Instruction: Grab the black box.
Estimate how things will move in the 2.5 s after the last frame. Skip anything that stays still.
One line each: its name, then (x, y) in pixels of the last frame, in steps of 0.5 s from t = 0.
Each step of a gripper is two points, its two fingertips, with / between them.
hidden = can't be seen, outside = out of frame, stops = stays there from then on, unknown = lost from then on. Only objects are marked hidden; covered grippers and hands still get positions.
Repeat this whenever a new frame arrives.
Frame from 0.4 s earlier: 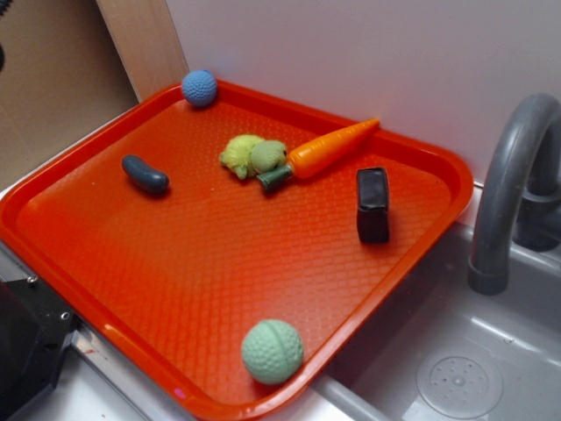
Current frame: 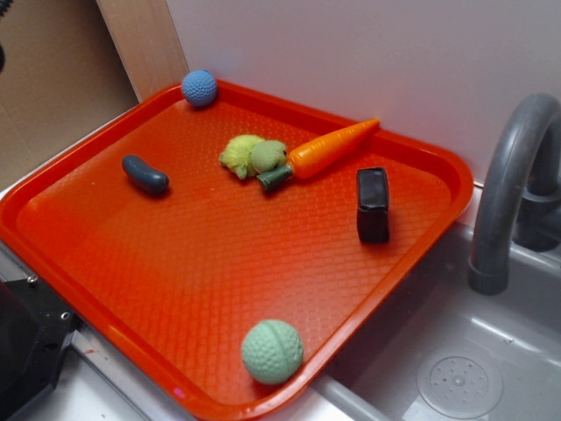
robot's right gripper: outside/(12, 62) (104, 68)/(148, 83) (249, 108)/(313, 116) (336, 171)/(410, 164) (400, 196)/(463, 195) (352, 194)/(403, 199)

